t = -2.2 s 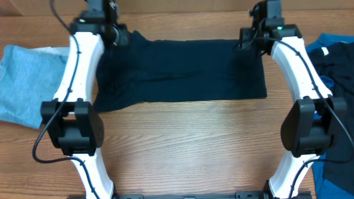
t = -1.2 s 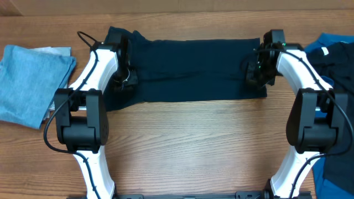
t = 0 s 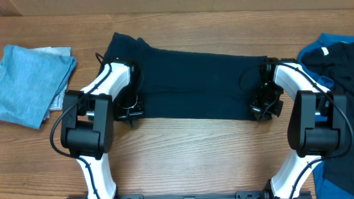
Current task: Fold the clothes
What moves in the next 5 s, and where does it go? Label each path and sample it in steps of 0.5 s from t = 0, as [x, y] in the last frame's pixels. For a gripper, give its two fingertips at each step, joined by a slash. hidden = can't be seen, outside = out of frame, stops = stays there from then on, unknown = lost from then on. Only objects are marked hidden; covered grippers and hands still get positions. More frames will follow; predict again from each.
robot's left gripper: [132, 127]/[132, 127] [116, 95]/[116, 95] [116, 114]/[116, 114] [103, 55]/[125, 51] [100, 39]/[122, 40] [102, 33]/[122, 34] [109, 32]/[118, 33] [114, 36]/[125, 36] [108, 41]/[118, 41] [116, 42]/[116, 42] [114, 40]/[114, 40]
robot's right gripper: [262, 122]/[262, 122] [261, 120]/[261, 120] [262, 105]/[264, 105] [252, 72]/[271, 77] [264, 48]/[286, 52] [256, 58]/[274, 61] [259, 62]/[269, 64] [264, 63]/[264, 63] stops

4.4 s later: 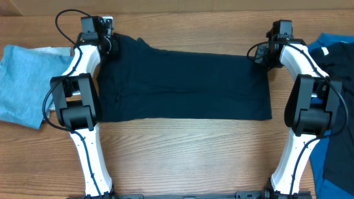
dark navy shirt: [180, 83] [180, 84] [181, 84] [182, 85] [183, 87] [184, 92] [183, 98] [180, 99] stops
robot's left gripper: [116, 42]/[116, 42] [114, 41]/[115, 41] [110, 39]/[110, 39] [107, 46]/[107, 46] [101, 52]/[101, 52] [103, 63]/[103, 63] [105, 79]/[105, 79] [97, 89]/[97, 89] [103, 105]/[103, 105] [99, 115]/[107, 112] [118, 76]/[118, 76]
robot's right gripper: [264, 63]/[264, 63] [262, 63]/[262, 63] [265, 56]/[265, 56] [267, 55]/[267, 55] [272, 53]/[272, 53] [271, 64]/[271, 64] [269, 81]/[269, 81] [273, 94]/[273, 94] [272, 103]/[272, 103] [270, 104]/[276, 105] [264, 78]/[264, 78]

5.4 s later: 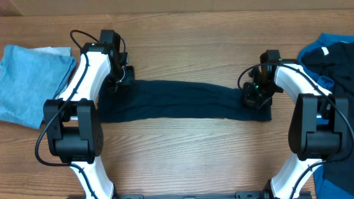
robot's left gripper: [127, 87]/[128, 87] [129, 94]/[129, 94] [128, 110]/[128, 110] [125, 106]/[125, 106] [126, 104]/[126, 104] [123, 106]/[126, 105] [120, 89]/[125, 88] [136, 101]/[141, 101] [131, 101]/[135, 100] [120, 101]/[127, 100] [126, 79]/[131, 78]
robot's right gripper: [247, 106]/[247, 106] [253, 104]/[253, 104] [253, 102]/[254, 102] [226, 85]/[226, 85] [214, 104]/[214, 104] [224, 103]/[224, 103] [225, 98]/[225, 98] [224, 101]/[224, 101] [254, 99]/[255, 99] [260, 86]/[266, 86] [238, 85]/[238, 85]

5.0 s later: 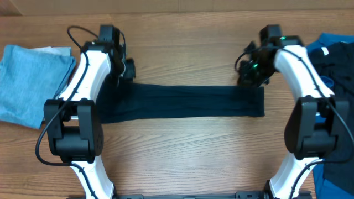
robot's left gripper: [126, 79]/[131, 78] [127, 89]/[132, 88] [126, 91]/[129, 91] [175, 69]/[175, 69] [178, 89]/[178, 89] [176, 88]/[176, 88] [175, 92]/[176, 93] [164, 81]/[177, 82] [113, 68]/[132, 64] [111, 67]/[132, 63] [99, 70]/[118, 65]
robot's right gripper: [238, 85]/[238, 85] [229, 111]/[229, 111] [246, 106]/[246, 106] [207, 100]/[207, 100] [212, 107]/[212, 107] [211, 105]/[212, 105] [216, 116]/[216, 116] [214, 117]/[217, 116] [249, 95]/[264, 98] [266, 112]/[271, 115] [285, 85]/[286, 85]

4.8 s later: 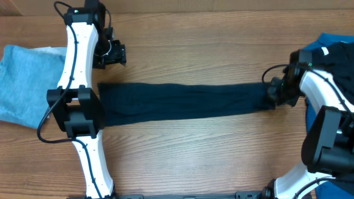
dark navy shirt: [180, 102] [183, 98] [174, 100] [168, 101] [167, 101] [167, 101] [167, 101] [181, 94] [185, 91] [179, 93] [179, 93]
robot's left gripper: [105, 68]/[124, 64] [82, 75]/[103, 66] [79, 77]/[101, 67] [79, 77]/[101, 67] [79, 77]/[101, 67] [84, 76]/[106, 67] [87, 77]/[108, 68] stops
robot's right gripper: [274, 99]/[274, 99] [268, 71]/[268, 71] [196, 88]/[197, 88] [191, 87]/[191, 87] [177, 99]/[181, 96] [200, 89]/[214, 83] [217, 97]/[220, 96] [249, 67]/[249, 67] [201, 77]/[201, 77] [175, 87]/[178, 85] [164, 93]/[177, 86]

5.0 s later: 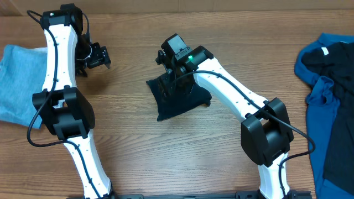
robot's left gripper: [88, 76]/[109, 67] [161, 66]/[161, 66] [165, 94]/[165, 94] [164, 99]/[164, 99] [162, 101]/[162, 101] [162, 101]/[162, 101] [161, 101]/[161, 101] [147, 77]/[165, 92] [179, 74]/[200, 86] [183, 83]/[208, 87] [187, 94]/[194, 95]
robot's right gripper: [164, 93]/[177, 86] [204, 75]/[204, 75] [206, 87]/[206, 87] [211, 96]/[211, 96] [196, 84]/[196, 84] [189, 79]/[189, 79] [193, 83]/[193, 83] [204, 69]/[206, 69] [272, 67]/[275, 68] stops

